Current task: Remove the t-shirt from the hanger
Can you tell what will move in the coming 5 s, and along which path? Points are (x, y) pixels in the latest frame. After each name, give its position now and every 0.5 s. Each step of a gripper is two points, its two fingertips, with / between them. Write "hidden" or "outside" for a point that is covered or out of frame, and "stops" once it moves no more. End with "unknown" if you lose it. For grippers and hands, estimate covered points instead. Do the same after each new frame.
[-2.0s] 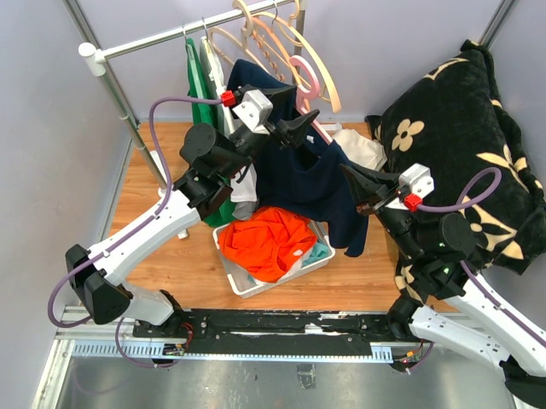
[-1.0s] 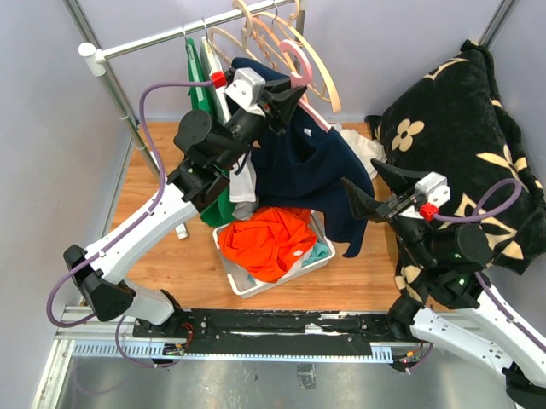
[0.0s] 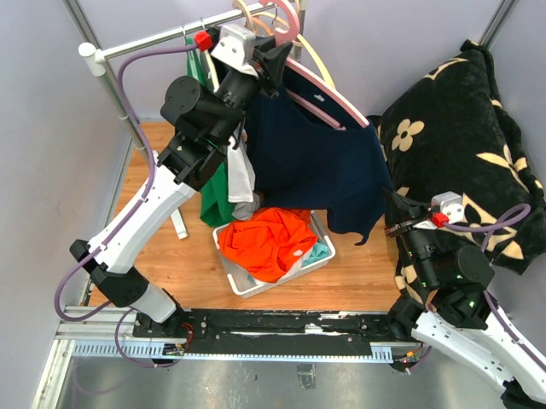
navy t-shirt: (316, 155) (305, 149) (275, 155) (275, 159) stops
pink hanger: (297, 70) (295, 72) (292, 97) (296, 117) (299, 133) (302, 136) (305, 138) (311, 139) (312, 136) stops
robot's left gripper: (281, 36)/(288, 39) (275, 30)/(281, 33) (282, 67)/(288, 71) (288, 94)/(293, 97) (298, 103)/(303, 107) (302, 106)/(307, 110) (305, 107)/(310, 111) (314, 109)/(319, 113) (313, 106)/(318, 111) (311, 108)/(317, 111) (308, 104)/(313, 108)
robot's right gripper: (384, 187)/(384, 186) (387, 192)/(390, 191) (372, 191)/(398, 183) (366, 173)/(394, 156) (328, 166)/(352, 148) (330, 165)/(346, 153) (331, 168)/(344, 157) (337, 173)/(351, 163) (340, 180)/(363, 163) (333, 170)/(351, 158) (347, 171)/(360, 163)

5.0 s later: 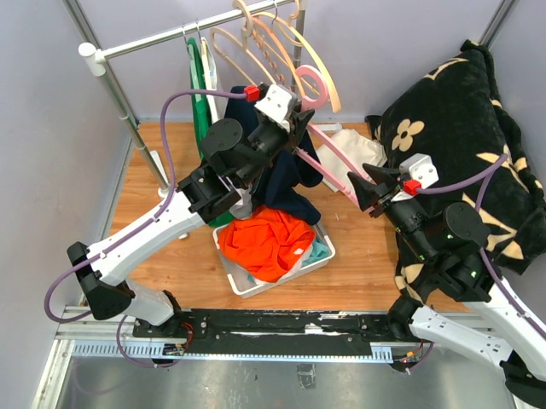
navy t-shirt: (276, 162) (279, 161) (281, 160) (283, 153) (283, 149) (284, 146) (280, 144) (276, 142) (270, 125) (247, 129) (243, 145)
pink hanger: (309, 135) (313, 135) (317, 136) (317, 134) (319, 132) (343, 131) (363, 135) (383, 125) (380, 121) (377, 119) (375, 119)
robot's left gripper: (308, 104)/(313, 108) (309, 105)/(314, 109) (302, 100)/(321, 112) (285, 115)/(306, 130) (293, 120)/(303, 126) (279, 83)/(280, 84) (268, 62)/(269, 63) (266, 69)/(267, 70) (270, 50)/(271, 50) (222, 0)/(223, 1) (231, 35)/(232, 36)
robot's right gripper: (348, 171)/(360, 163) (350, 174)/(352, 173) (353, 176)/(355, 175) (354, 174)/(355, 173) (357, 175)/(359, 174) (384, 184)/(385, 182) (408, 198)/(410, 197) (421, 192)/(423, 191) (414, 182)/(416, 181) (411, 181)/(413, 180) (409, 181)/(411, 180)

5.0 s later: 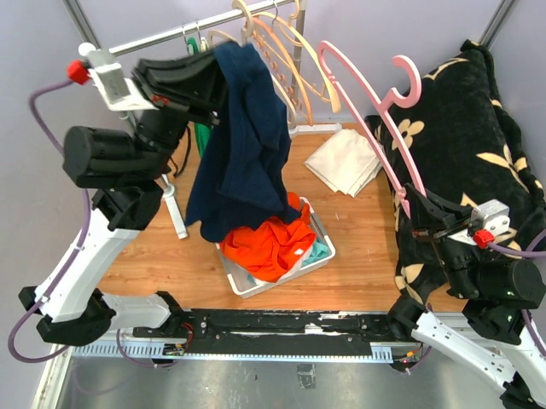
navy t-shirt: (243, 147) (266, 200) (271, 218) (274, 230) (273, 232) stops
pink hanger: (375, 119) (360, 121) (359, 108) (357, 98) (347, 91) (321, 91) (302, 83) (285, 71) (277, 60) (270, 56) (265, 55)
robot's left gripper: (234, 41)/(235, 42) (279, 134)/(280, 134) (273, 185)/(274, 186) (257, 217)/(257, 218) (263, 233)/(264, 233) (268, 239)/(269, 240) (257, 228)/(280, 240) (246, 220)/(271, 233) (236, 218)/(260, 231) (224, 215)/(248, 228) (217, 211)/(242, 223)
robot's right gripper: (408, 181)/(410, 180) (395, 177)/(397, 176) (387, 169)/(389, 168) (387, 159)/(389, 159) (381, 158)/(383, 157) (358, 145)/(360, 144) (338, 145)/(340, 144) (315, 123)/(317, 122) (303, 109)/(304, 108) (296, 95)/(298, 94) (289, 94)/(291, 93)

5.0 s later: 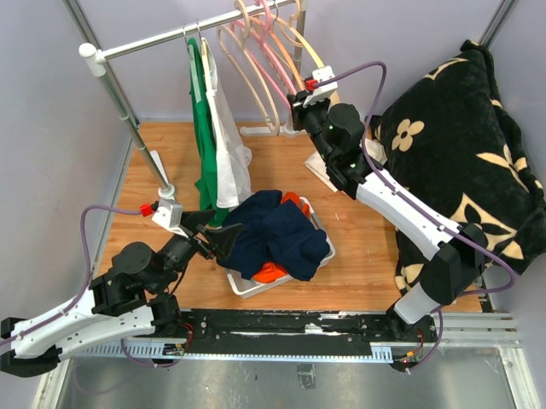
white t-shirt: (228, 138) (228, 138) (228, 138) (228, 138) (228, 138) (228, 137) (229, 136) (232, 134) (237, 133) (243, 132) (246, 127)
cream hanger with metal hook: (210, 81) (210, 81) (210, 81) (210, 81) (210, 81) (211, 81) (212, 81) (213, 79) (217, 77) (222, 75) (228, 68)
robot's left gripper: (216, 210)/(242, 223) (209, 203)/(237, 216) (206, 195)/(238, 204) (206, 199)/(236, 209) (197, 206)/(224, 216) (194, 208)/(222, 218) (195, 209)/(222, 219) (195, 209)/(222, 219) (195, 208)/(222, 219) (197, 207)/(225, 218) (202, 205)/(231, 216)
robot's right gripper: (289, 94)/(291, 94) (281, 98)/(294, 93) (305, 93)/(323, 86) (247, 112)/(263, 101) (207, 117)/(222, 106) (209, 115)/(225, 106) (215, 112)/(228, 104) (216, 113)/(227, 107) (227, 107)/(231, 105) (235, 103)/(239, 101) (243, 97)/(248, 95)

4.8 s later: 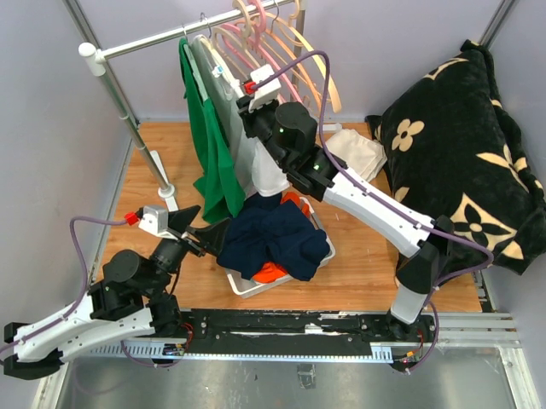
white t-shirt: (245, 130) (254, 129) (271, 142) (287, 155) (296, 161) (299, 162) (297, 163) (297, 165) (296, 167) stops
cream hanger with metal hook: (224, 72) (239, 71) (258, 88) (277, 105) (287, 113) (290, 113) (291, 114) (291, 116) (289, 121) stops
robot's left gripper: (200, 206)/(229, 216) (205, 196)/(235, 206) (218, 152)/(256, 162) (225, 98)/(263, 105) (247, 90)/(271, 96) (273, 94)/(274, 94) (266, 112)/(284, 129) (259, 94)/(285, 116) (277, 88)/(299, 109) (290, 92)/(297, 99) (291, 96)/(292, 97)
robot's right gripper: (238, 100)/(242, 98) (258, 100)/(263, 97) (297, 132)/(301, 129) (325, 158)/(329, 154) (333, 163)/(337, 159) (334, 162)/(338, 158) (327, 157)/(331, 154) (327, 160)/(331, 157) (325, 164)/(329, 161) (323, 166)/(327, 163) (318, 172)/(332, 159)

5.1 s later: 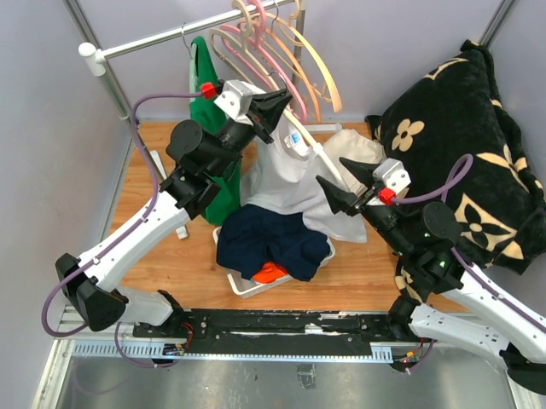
white t-shirt: (294, 169) (295, 153) (297, 138) (284, 136) (273, 136) (261, 149) (265, 152) (267, 153) (268, 153) (267, 150) (266, 145)
cream hanger with metal hook: (287, 123) (288, 102) (285, 75) (278, 70) (273, 73) (275, 108) (278, 115) (279, 118) (280, 119) (285, 120) (288, 120)
robot's left gripper: (288, 91)/(289, 92) (285, 62)/(286, 63) (277, 29)/(279, 29) (266, 20)/(268, 21) (259, 28)/(261, 29) (266, 71)/(268, 72) (274, 80)/(276, 80) (278, 86)/(280, 87) (279, 86)/(281, 88) (255, 100)/(279, 115) (267, 117)/(290, 132)
robot's right gripper: (318, 174)/(339, 157) (344, 183)/(360, 171) (353, 186)/(353, 186) (346, 198)/(347, 197) (335, 203)/(352, 193) (362, 179)/(387, 164) (324, 174)/(345, 154) (314, 165)/(323, 156) (322, 160)/(325, 156) (330, 161)/(334, 158) (336, 166)/(340, 163)

